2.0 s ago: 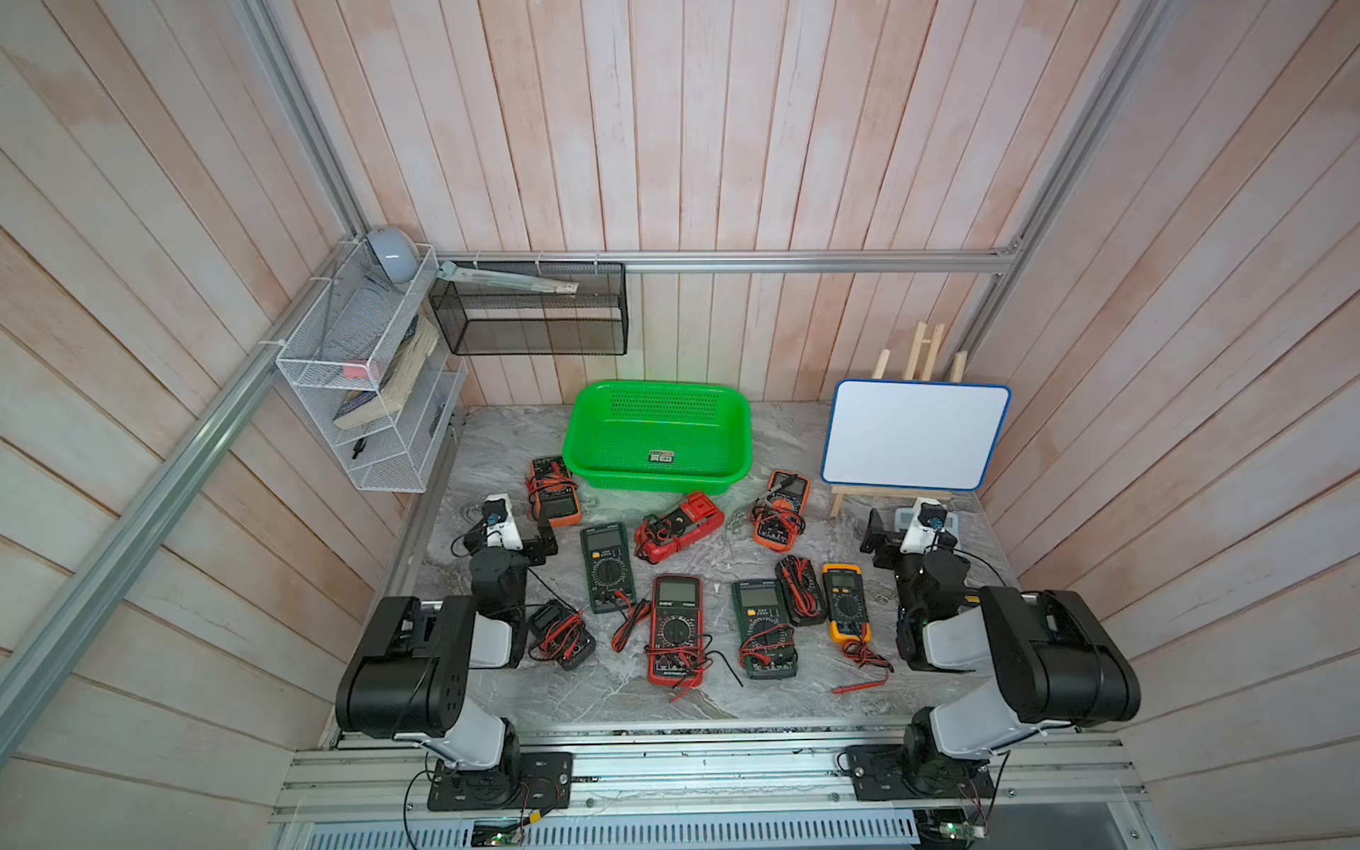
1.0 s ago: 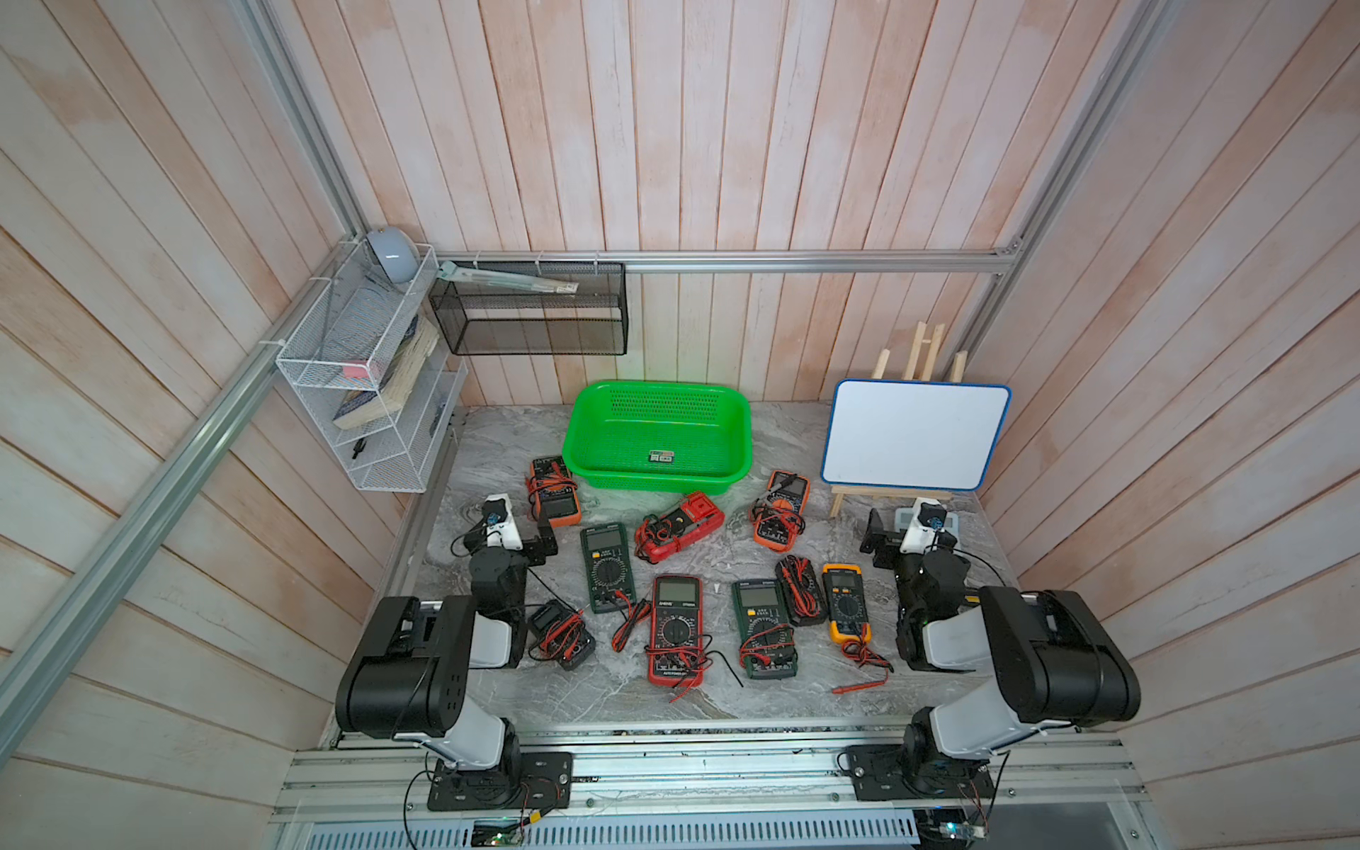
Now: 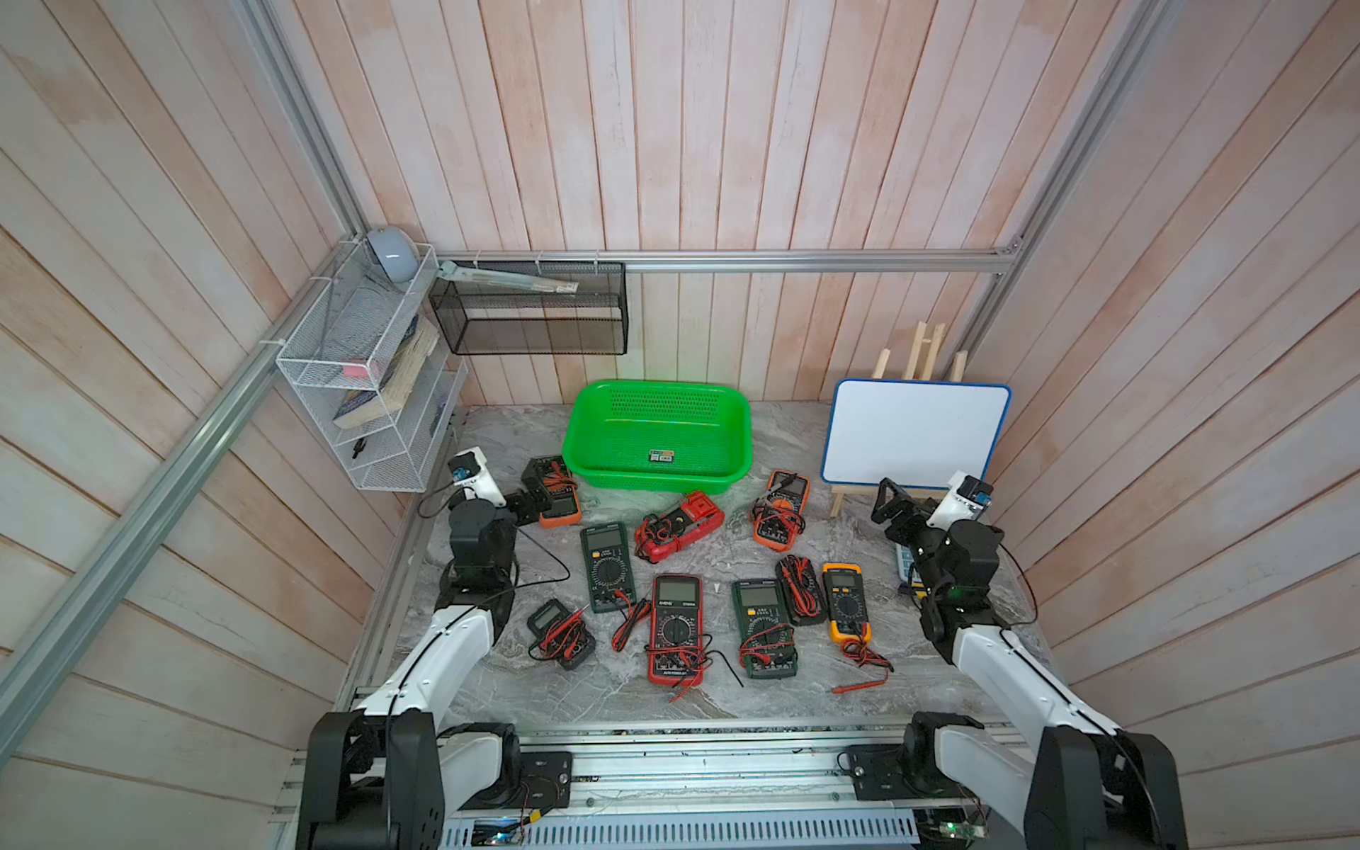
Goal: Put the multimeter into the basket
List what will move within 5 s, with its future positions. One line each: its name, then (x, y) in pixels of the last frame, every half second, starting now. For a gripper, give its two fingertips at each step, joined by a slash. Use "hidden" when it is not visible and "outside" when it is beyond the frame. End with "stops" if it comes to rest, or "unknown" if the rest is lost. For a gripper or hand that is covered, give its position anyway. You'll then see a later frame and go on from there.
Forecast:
dark green multimeter: (765, 629) (765, 629) (765, 629) (765, 629) (765, 629) (763, 629) (763, 629) (748, 605) (744, 487) (730, 402) (721, 410)
robot's left gripper: (484, 478)/(535, 463) (569, 505)/(616, 496) (595, 541)/(642, 530) (588, 535)/(636, 523) (590, 539)/(638, 526) (591, 540)/(639, 527) (592, 538)/(640, 525) (586, 535)/(633, 520) (584, 516)/(631, 502) (585, 503)/(634, 492) (588, 499)/(636, 490)
robot's right gripper: (885, 481)/(927, 502) (778, 518)/(817, 528) (726, 593)/(775, 595) (741, 621)/(793, 627) (741, 632)/(793, 636) (738, 638)/(790, 640) (739, 638)/(787, 639) (728, 616)/(774, 619) (722, 495)/(765, 504) (708, 394)/(749, 402) (694, 419)/(732, 423)

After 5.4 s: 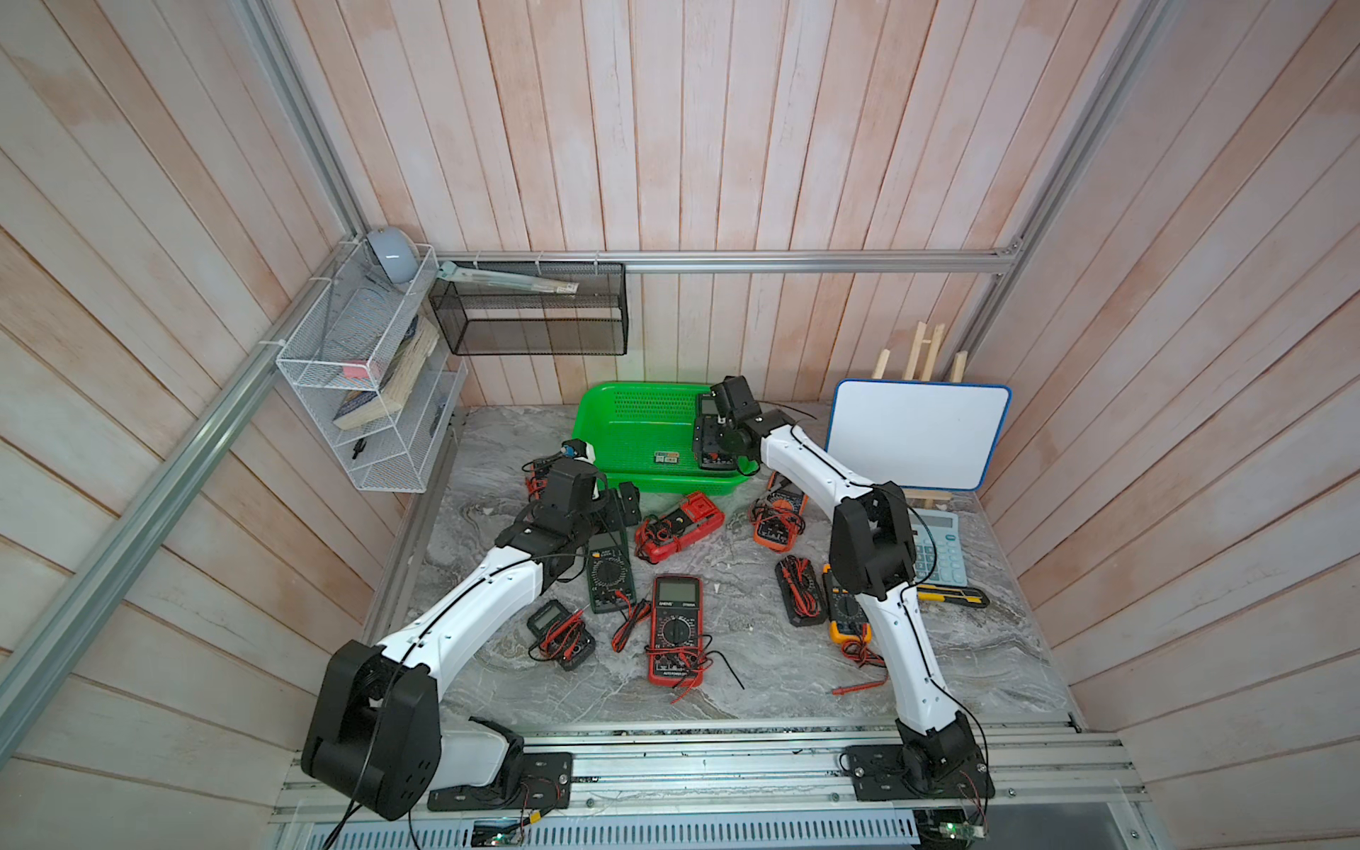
small red multimeter: (680, 527) (680, 527) (680, 527) (680, 527) (682, 528) (689, 531) (693, 532) (696, 534) (699, 536) (699, 537) (676, 485)
robot's left gripper: (589, 503)/(637, 493) (590, 506)/(638, 496) (593, 510)/(640, 500) (605, 503)/(651, 497) (637, 501)/(681, 506) (656, 518)/(698, 527) (662, 517)/(706, 528) (678, 513)/(722, 532) (676, 528)/(717, 549) (679, 536)/(712, 554) (663, 489)/(697, 488)
robot's right gripper: (696, 436)/(734, 439) (699, 441)/(738, 445) (701, 440)/(741, 445) (702, 413)/(745, 420) (729, 514)/(768, 526) (729, 522)/(765, 537) (732, 530)/(768, 546) (748, 535)/(785, 552) (754, 538)/(791, 555) (752, 538)/(789, 555) (766, 499)/(793, 519)

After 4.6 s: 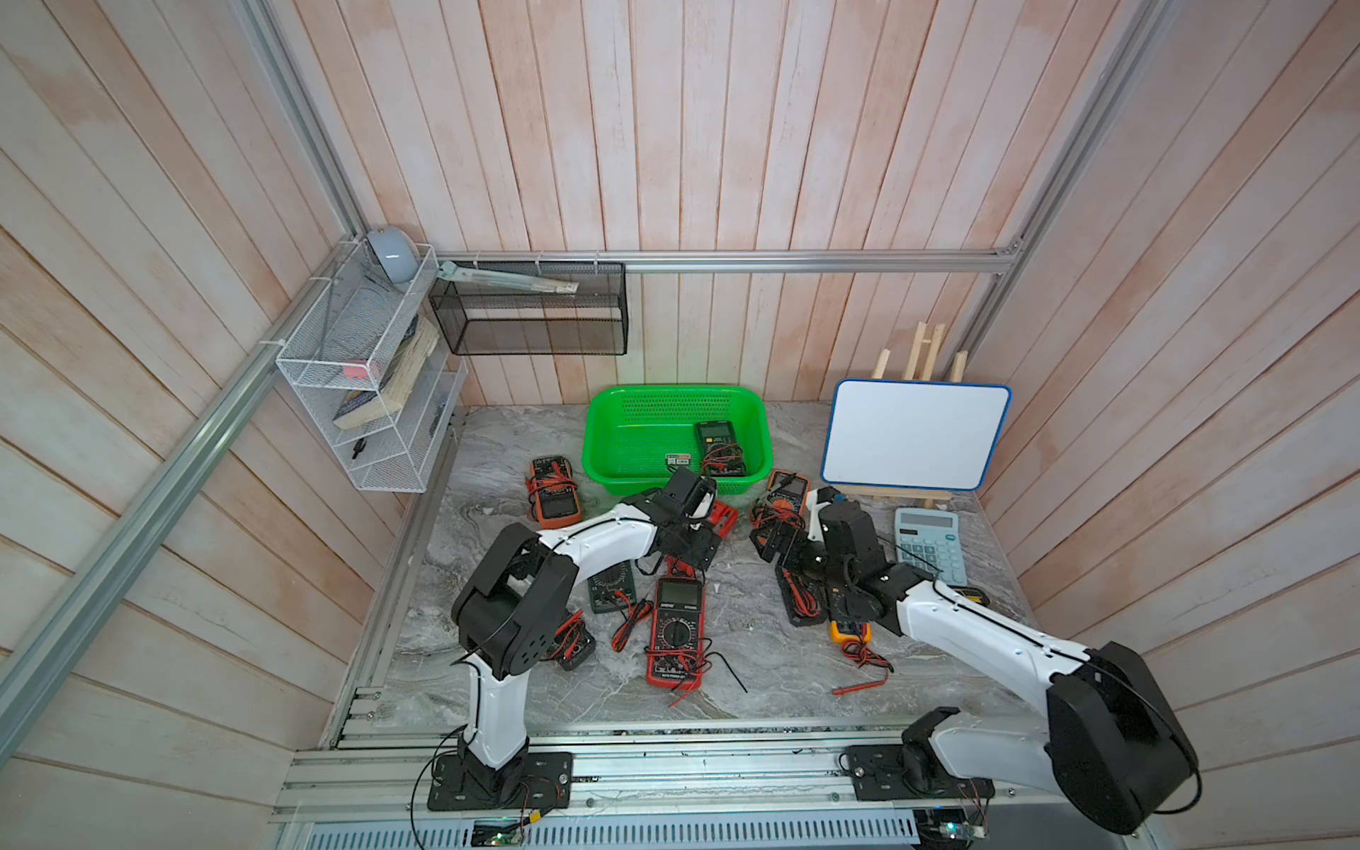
small red multimeter: (699, 538) (667, 465) (661, 442) (661, 431) (662, 425) (663, 419) (663, 418) (663, 421) (667, 422) (674, 423) (674, 433)
robot's left gripper: (679, 536)/(714, 553) (654, 483)/(682, 472) (669, 465)/(660, 437) (670, 453)/(652, 426) (676, 440)/(653, 412) (680, 439)/(657, 411) (677, 433)/(651, 407) (679, 438)/(649, 406) (670, 459)/(645, 426) (633, 473)/(622, 441) (620, 415)/(663, 405)
robot's right gripper: (753, 533)/(789, 551) (765, 491)/(788, 511) (747, 464)/(754, 480) (729, 428)/(722, 444) (701, 412)/(687, 426) (681, 400)/(663, 413) (678, 384)/(665, 391) (681, 389)/(668, 398) (684, 395)/(673, 405) (693, 400)/(685, 410) (690, 405)/(686, 417)

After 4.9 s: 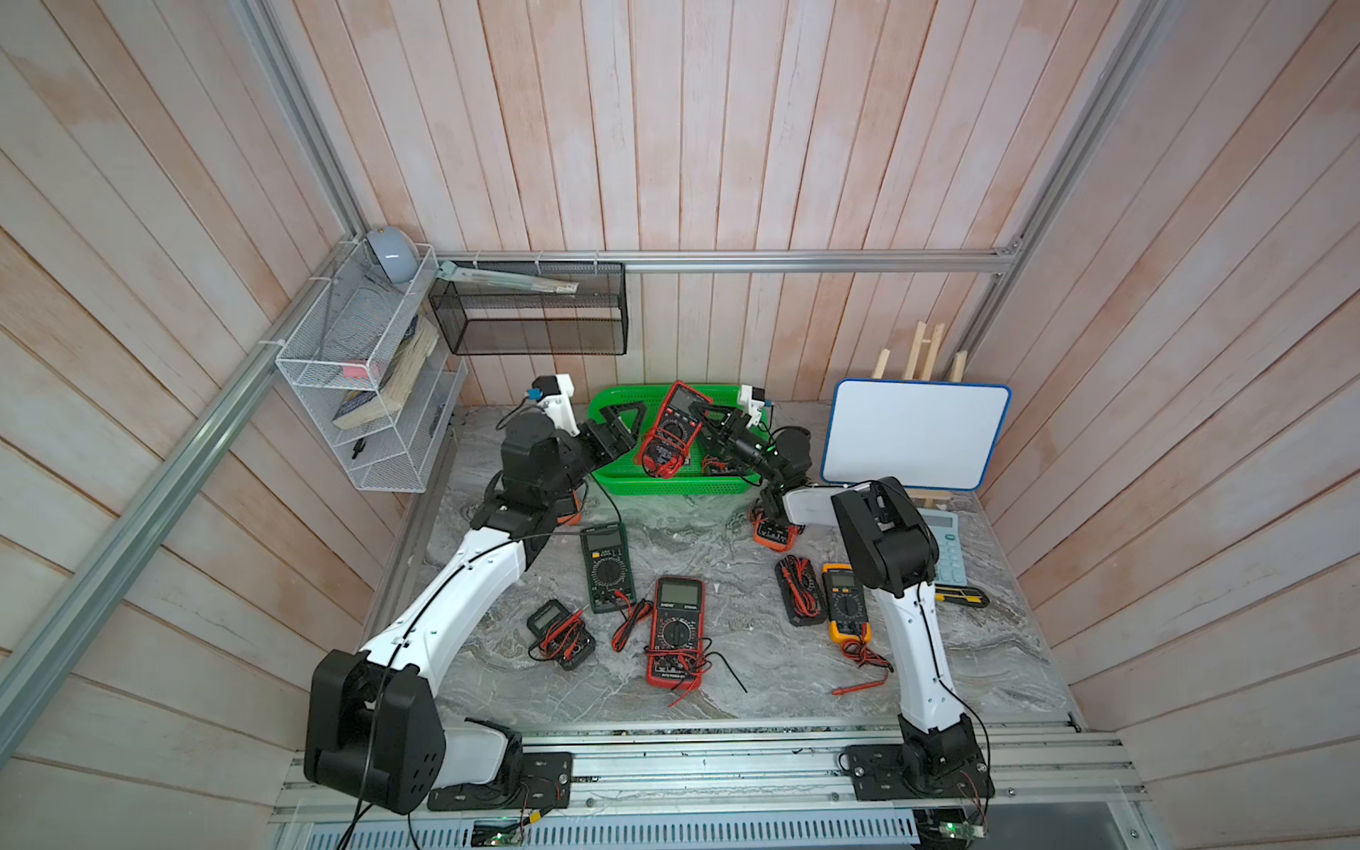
small red multimeter: (674, 431) (674, 440) (676, 446) (676, 446) (675, 451) (677, 484) (707, 534) stops
robot's left gripper: (612, 426)/(644, 407) (639, 446)/(690, 458) (644, 443)/(694, 460) (649, 450)/(697, 468) (667, 451)/(675, 454) (662, 444)/(663, 444) (651, 425)/(666, 425) (649, 470)/(698, 479) (644, 497)/(693, 504) (643, 493)/(691, 498) (644, 489)/(691, 492)
robot's right gripper: (692, 405)/(687, 417) (687, 412)/(688, 425) (685, 421)/(687, 433) (687, 414)/(689, 426) (688, 416)/(691, 428) (702, 382)/(703, 403) (717, 415)/(729, 437) (719, 500)/(757, 501) (727, 551)/(770, 537) (715, 551)/(756, 530) (715, 547)/(732, 536)

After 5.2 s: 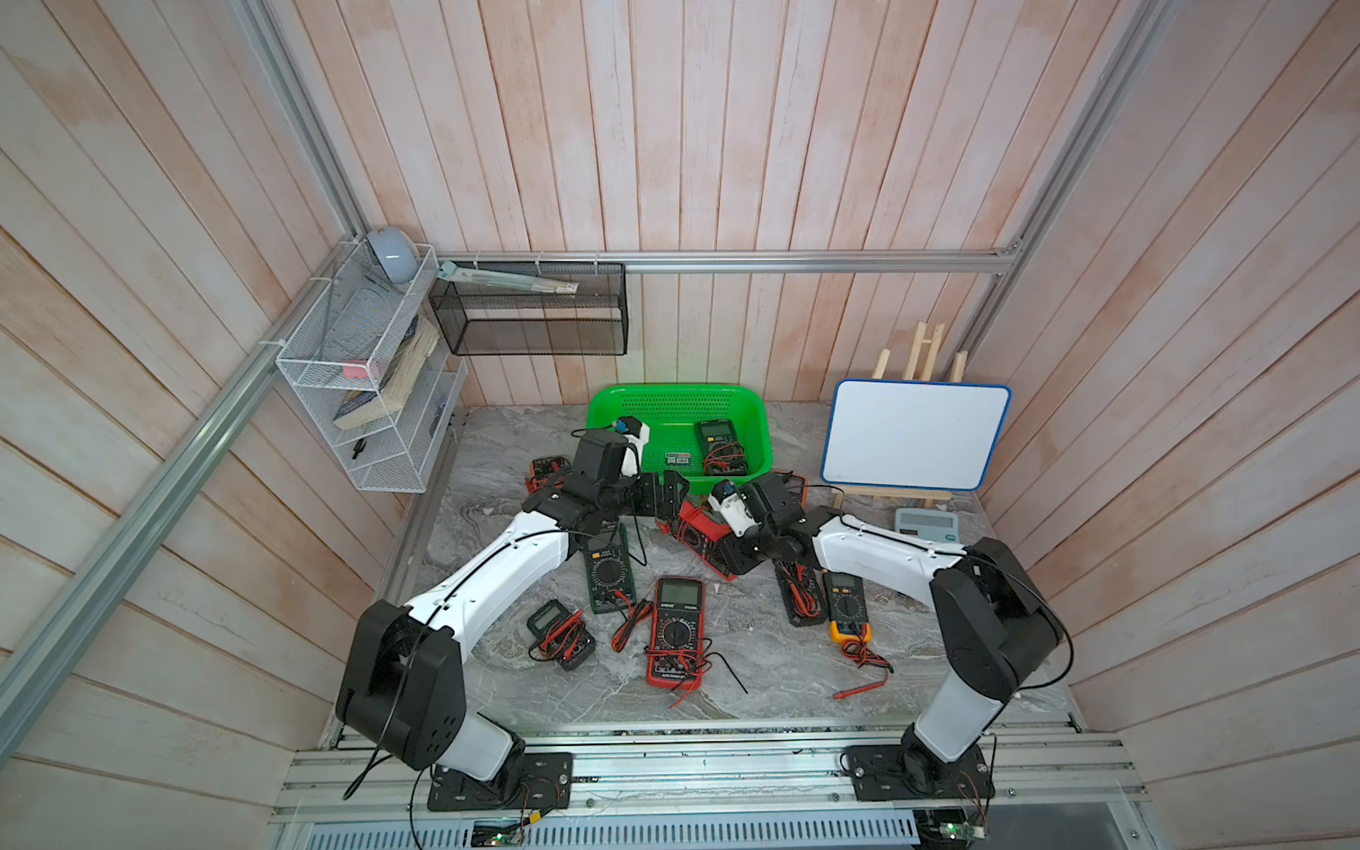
small red multimeter: (708, 540) (706, 476) (688, 429) (650, 415) (635, 428) (635, 436) (643, 440) (648, 442) (639, 441) stops
robot's left gripper: (642, 485)/(688, 486) (603, 456)/(647, 442) (576, 452)/(620, 431) (571, 458)/(614, 437) (570, 465)/(613, 443) (571, 468)/(613, 446) (573, 473)/(616, 452) (572, 475)/(616, 455) stops
robot's right gripper: (715, 555)/(733, 543) (735, 506)/(752, 504) (692, 445)/(704, 457) (642, 422)/(651, 439) (631, 437)/(639, 455) (621, 428)/(643, 460) (639, 445)/(675, 465) (640, 434)/(679, 443) (627, 443)/(663, 450) (604, 442)/(639, 448) (629, 453)/(667, 460)

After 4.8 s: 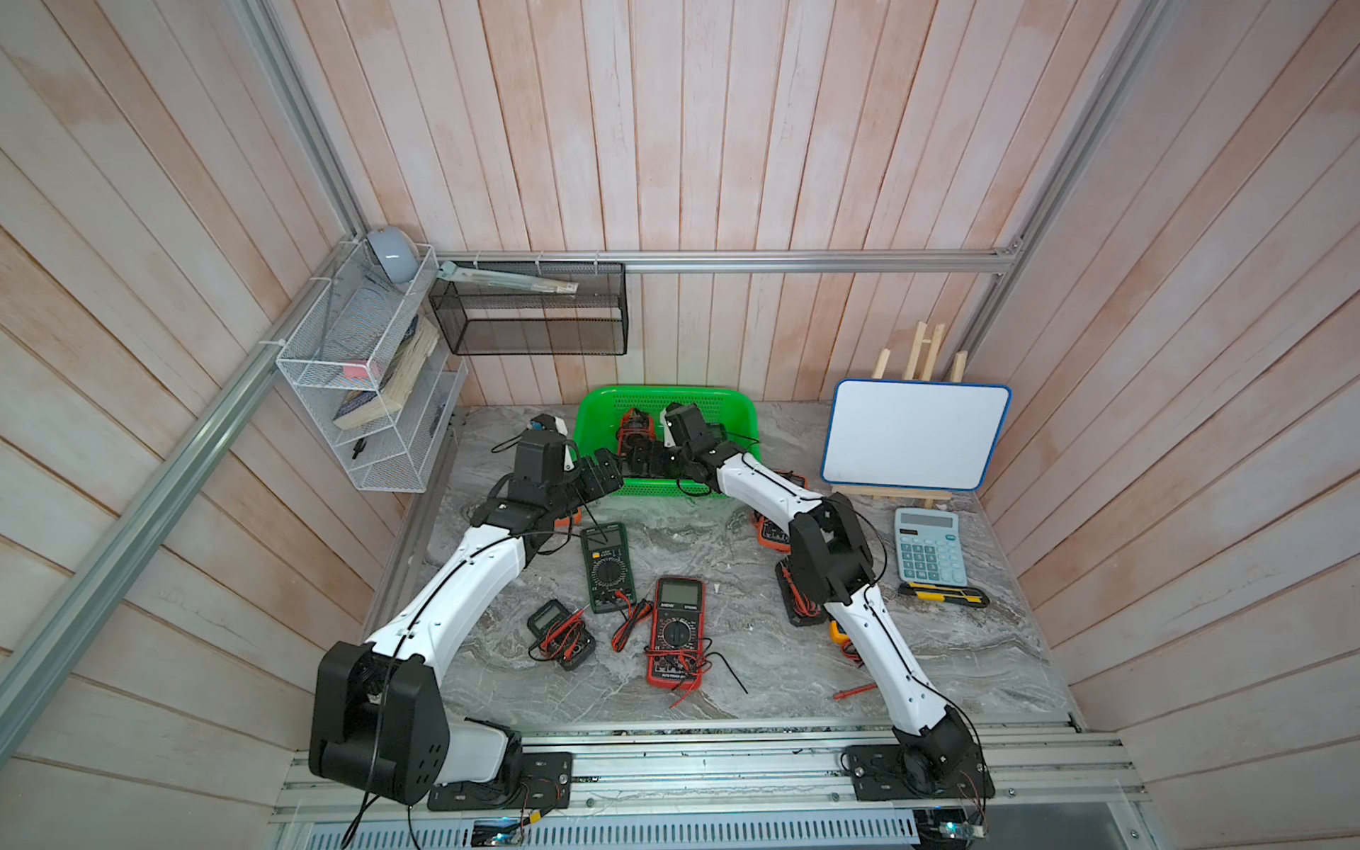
large red-edged multimeter: (678, 629) (678, 629) (678, 629) (678, 629) (678, 629) (678, 629) (678, 629) (678, 629) (685, 603) (680, 504) (681, 433)
robot's left gripper: (577, 481)/(620, 461) (595, 496)/(641, 483) (650, 543)/(701, 540) (663, 587)/(714, 584) (665, 584)/(716, 584) (658, 584)/(710, 585) (656, 588)/(707, 589) (658, 592)/(705, 595) (666, 570)/(716, 571) (641, 466)/(691, 460) (655, 379)/(704, 378)
robot's right gripper: (625, 458)/(662, 465) (635, 430)/(675, 437) (723, 462)/(763, 476) (751, 528)/(790, 545) (752, 538)/(789, 554) (750, 539)/(786, 554) (750, 539)/(786, 554) (750, 539)/(787, 554) (745, 534)/(779, 549) (746, 492)/(775, 507) (739, 481)/(767, 495)

